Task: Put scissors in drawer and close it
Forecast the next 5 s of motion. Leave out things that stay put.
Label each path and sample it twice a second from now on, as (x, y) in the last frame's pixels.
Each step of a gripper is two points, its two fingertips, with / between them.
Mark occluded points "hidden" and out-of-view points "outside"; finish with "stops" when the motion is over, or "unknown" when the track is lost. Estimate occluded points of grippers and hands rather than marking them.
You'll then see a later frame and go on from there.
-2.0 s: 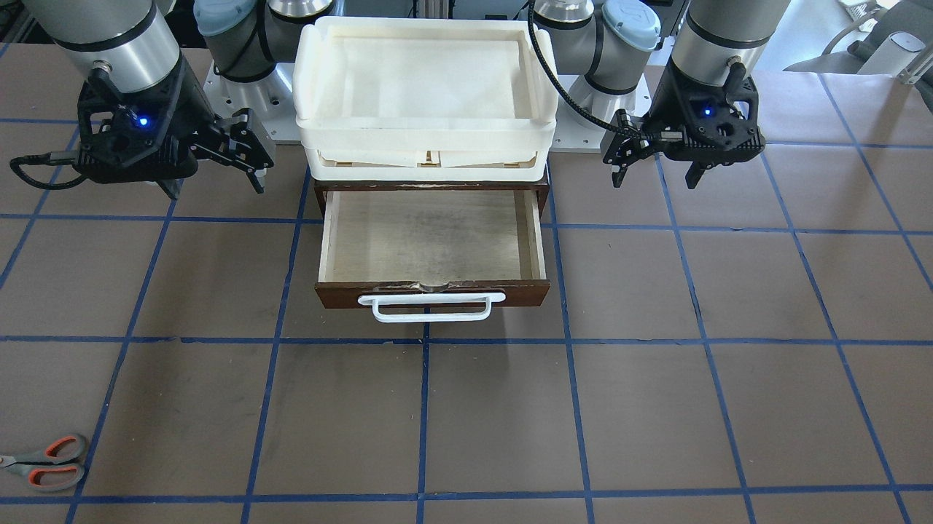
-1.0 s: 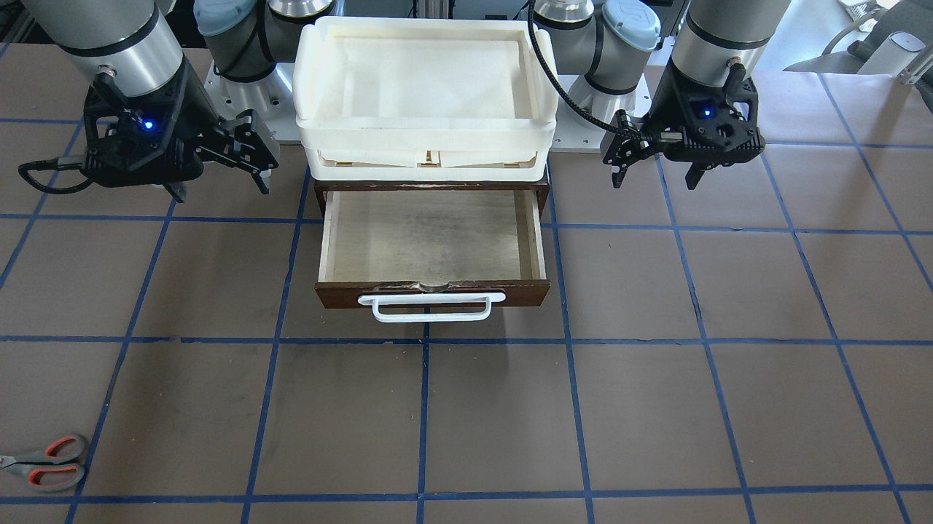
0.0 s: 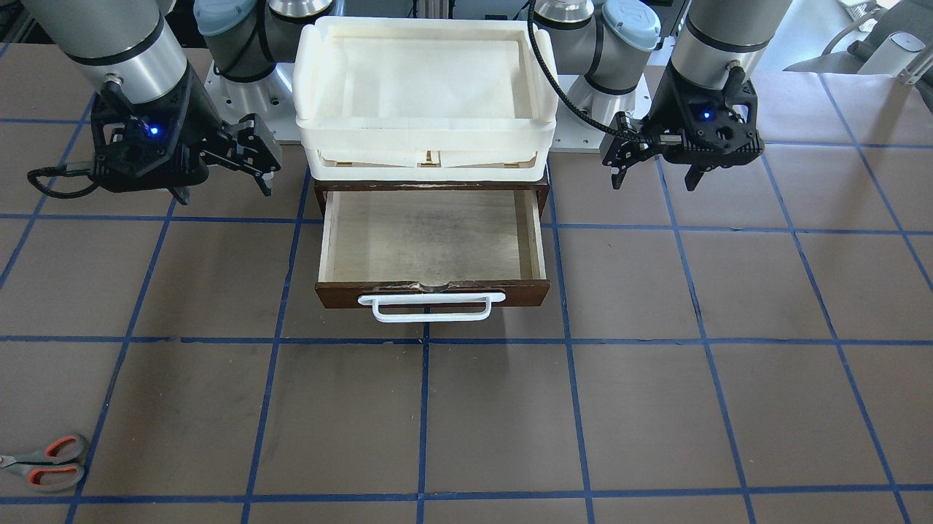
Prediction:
robot's right gripper: (267, 193)/(191, 201) (247, 196)/(172, 218) (168, 220)/(102, 255) (83, 283)/(27, 331) (38, 354)/outside (28, 401)/outside (23, 421)/outside (34, 420)/(4, 472) (33, 426)/(5, 474) (38, 428)/(10, 474) (33, 435)/(7, 474)

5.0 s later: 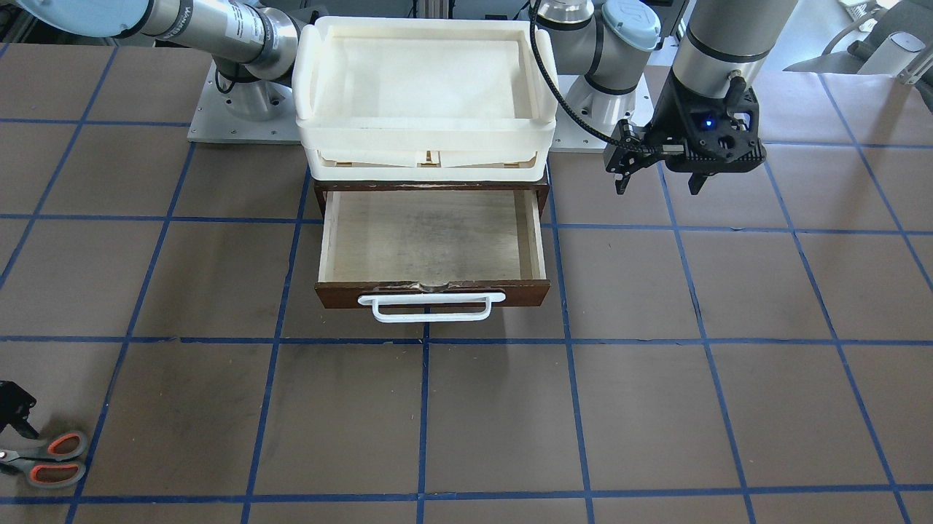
scissors with orange and grey handles: (32, 461) (26, 456) (20, 451) (34, 410) (63, 341) (126, 289) (248, 269) (370, 248) (422, 237) (434, 233) (441, 235)
robot's right gripper: (32, 436)/(8, 474) (25, 447)/(12, 467) (14, 446)/(1, 467) outside (10, 346)/outside (100, 280)/(96, 303) (249, 253)/(249, 274) (372, 239)/(373, 258) (421, 230)/(423, 246) (428, 226)/(430, 243) (432, 236)/(433, 253)

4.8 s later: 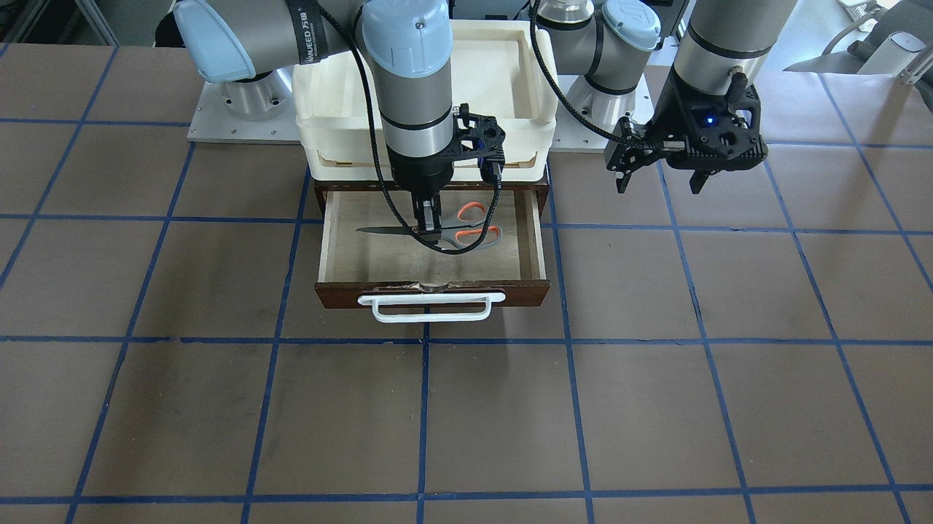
scissors with orange and grey handles: (440, 230) (441, 242) (442, 253) (443, 265) stops
robot's left gripper: (688, 190)/(621, 190) (689, 190)/(622, 190) (689, 190)/(622, 190) (688, 191)/(622, 191) (688, 193)/(621, 192) (695, 193)/(627, 193) (706, 221)/(635, 222) (661, 267)/(589, 267) (581, 316)/(515, 321) (518, 342)/(457, 348) (504, 345)/(446, 350)
robot's right gripper: (430, 229)/(431, 246) (433, 240)/(434, 256) (433, 235)/(436, 262) (429, 221)/(433, 271) (376, 228)/(364, 281) (283, 203)/(239, 253) (279, 186)/(211, 224) (281, 173)/(205, 197) (284, 153)/(207, 164) (282, 143)/(204, 152) (279, 146)/(202, 157)

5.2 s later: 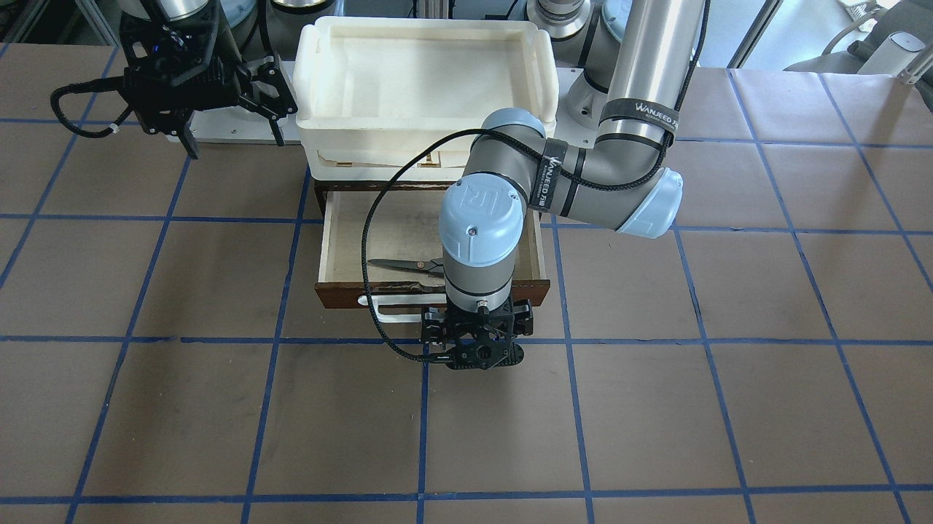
scissors with orange and grey handles: (443, 265) (443, 261) (443, 252) (443, 245) (443, 243) (443, 242) (443, 240) (443, 239) (443, 234) (443, 230) hidden
wooden drawer with white handle: (432, 252) (433, 249) (435, 243) (436, 238) (436, 237) (436, 235) (436, 234) (436, 234) (434, 230) (433, 226) (433, 222)
robot's left gripper: (507, 338)/(449, 343) (510, 321)/(450, 326) (509, 309)/(450, 314) (513, 297)/(454, 302) (514, 301)/(456, 306) (505, 312)/(444, 318) (498, 306)/(440, 312) (500, 293)/(442, 300) (499, 283)/(442, 290) (500, 275)/(444, 281) (501, 266)/(446, 273)

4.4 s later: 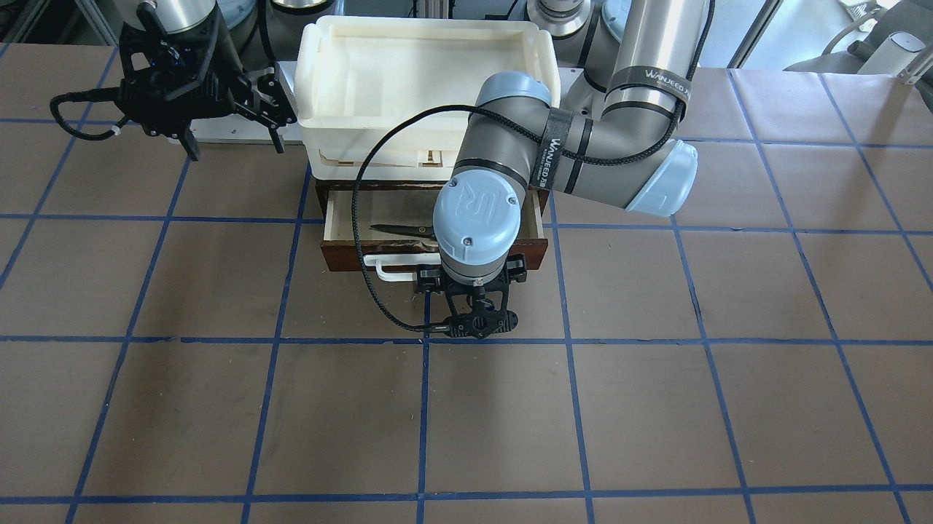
robot's left gripper: (499, 278)/(443, 285) (501, 268)/(446, 275) (501, 259)/(446, 266) (503, 247)/(449, 253) (504, 236)/(451, 244) (502, 230)/(450, 238) (506, 230)/(452, 239) (545, 258)/(484, 266) (608, 283)/(539, 289) (678, 262)/(602, 258) (702, 245)/(627, 241)

